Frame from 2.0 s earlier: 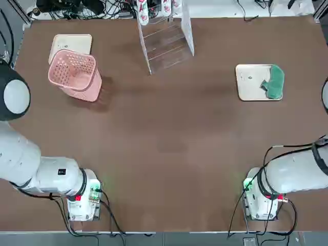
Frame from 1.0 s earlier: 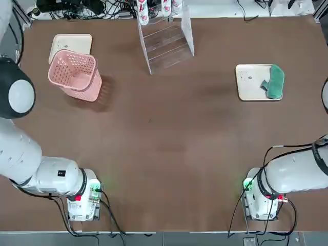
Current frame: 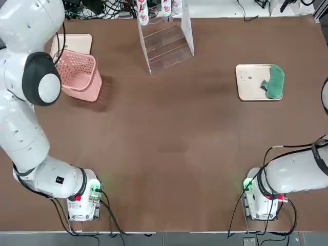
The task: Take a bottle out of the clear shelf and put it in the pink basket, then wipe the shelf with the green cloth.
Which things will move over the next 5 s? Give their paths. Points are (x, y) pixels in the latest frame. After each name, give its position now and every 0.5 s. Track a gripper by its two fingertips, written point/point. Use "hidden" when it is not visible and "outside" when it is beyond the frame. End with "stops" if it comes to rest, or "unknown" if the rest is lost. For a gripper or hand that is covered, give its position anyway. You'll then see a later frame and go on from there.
right gripper: (263, 8)/(282, 12) (272, 23)/(287, 26) (282, 44)/(291, 45) (286, 61)/(292, 66) (285, 66)/(290, 72) (283, 71)/(287, 78) (281, 76)/(285, 83) (280, 77)/(284, 85) (278, 75)/(283, 83) stops

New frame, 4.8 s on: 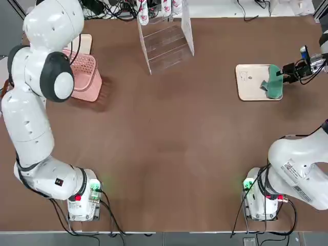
white bottle with pink cap: (142, 9) (134, 4) (111, 5) (74, 14) (64, 25) (59, 46) (63, 60) (69, 70) (73, 74) stops
green cloth: (274, 83) (274, 83) (274, 83) (273, 83) (270, 82) (263, 79) (254, 68) (249, 53) (240, 39) (233, 28) (215, 18)
left gripper: outside outside outside outside outside (45, 27)/(54, 24) (51, 44)/(59, 41) (58, 56)/(66, 53) (63, 62)/(70, 58) (61, 61)/(70, 57) (57, 59)/(71, 50)
right gripper: (276, 74)/(282, 81) (276, 74)/(282, 81) (275, 74)/(281, 81) (274, 77)/(279, 81) (272, 79)/(275, 80) (264, 74)/(267, 75) (255, 60)/(258, 61) (249, 43)/(252, 44) (239, 29)/(241, 30) (231, 15)/(234, 16) (213, 5)/(216, 7)

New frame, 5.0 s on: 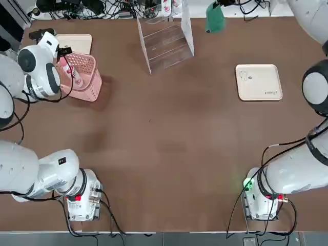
green cloth: (215, 18) (200, 24) (192, 23) (184, 25) (175, 31) (172, 30) (173, 27) (174, 24) (175, 20) (175, 23) (173, 25)
left gripper: (57, 59)/(71, 50) (55, 39)/(69, 31) outside outside outside outside outside outside outside outside outside
right gripper: (213, 5)/(216, 7) (198, 11)/(200, 13) (190, 11)/(192, 13) (181, 13)/(183, 14) (171, 19)/(174, 20) (169, 17)/(171, 19) (169, 15)/(172, 17) (171, 12)/(173, 13) (172, 8)/(175, 10) (171, 15)/(174, 17) (169, 21)/(171, 22)

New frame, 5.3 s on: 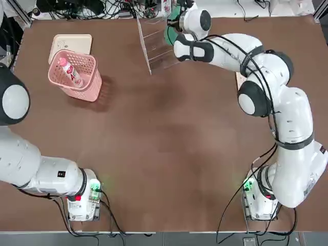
green cloth: (173, 26) (169, 26) (163, 27) (163, 26) (167, 24) (172, 23) (174, 23) (170, 25) (166, 26) (166, 25) (171, 28)
right gripper: (168, 22)/(170, 24) (163, 21)/(166, 23) (158, 21)/(160, 23) (159, 19)/(162, 20) (165, 17)/(167, 19) (171, 17)/(174, 19) (172, 20)/(175, 22) (165, 24)/(168, 26) (161, 21)/(163, 23) (162, 16)/(165, 18) (167, 19)/(170, 21)

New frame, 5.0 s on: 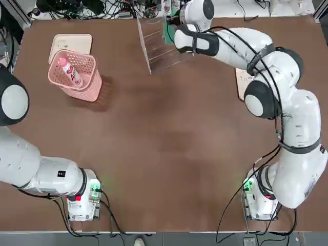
green cloth: (171, 28) (169, 47) (169, 51) (169, 50) (169, 50) (168, 49) (168, 48) (167, 50) stops
right gripper: (167, 19)/(170, 21) (165, 35)/(168, 37) (165, 40)/(167, 42) (165, 43)/(167, 45) (165, 45)/(167, 47) (165, 45)/(167, 47) (165, 45)/(167, 47) (163, 49)/(165, 51) (162, 53)/(164, 55) (161, 55)/(163, 57) (163, 52)/(165, 54)

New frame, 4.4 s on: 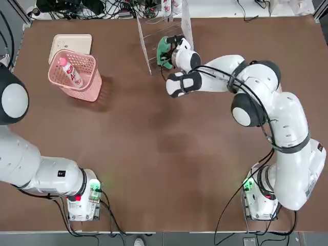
green cloth: (165, 52) (166, 52) (167, 51) (168, 50) (171, 50) (173, 50) (167, 51) (165, 51) (175, 44) (187, 39) (194, 40)
right gripper: (160, 56)/(162, 58) (162, 53)/(164, 55) (164, 50)/(166, 52) (167, 48)/(169, 50) (171, 48)/(173, 50) (172, 48)/(174, 50) (163, 48)/(165, 50) (162, 48)/(164, 50) (173, 39)/(175, 41) (185, 32)/(187, 34) (192, 29)/(194, 31)

